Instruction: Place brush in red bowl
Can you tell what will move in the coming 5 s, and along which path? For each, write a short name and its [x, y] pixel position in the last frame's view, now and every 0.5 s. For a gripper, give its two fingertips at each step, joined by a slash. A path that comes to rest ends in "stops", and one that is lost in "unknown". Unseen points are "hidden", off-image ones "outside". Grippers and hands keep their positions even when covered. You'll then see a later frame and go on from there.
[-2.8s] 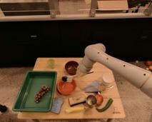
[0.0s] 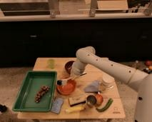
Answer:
white dish brush with dark bristles: [70, 79] [69, 79] [69, 79] [68, 80] [67, 82] [65, 83] [64, 84] [63, 85] [63, 85] [63, 85] [66, 91]
robot's right gripper: [72, 80]/[71, 79] [72, 81]/[70, 77] [72, 81]/[70, 79] [70, 81]/[70, 80] [69, 82]/[68, 81] [67, 84]/[67, 83] [66, 85]/[65, 84] [65, 86]/[64, 85] [66, 87]/[64, 85] [69, 90]/[61, 82] [70, 91]/[60, 80]

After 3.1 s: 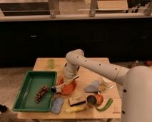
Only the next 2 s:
white dish brush with dark bristles: [63, 85] [63, 85] [63, 85] [64, 86] [66, 92]
robot's right gripper: [66, 86]/[65, 85] [65, 86]/[64, 85] [66, 88]/[63, 84] [69, 90]/[61, 81] [70, 91]/[60, 80]

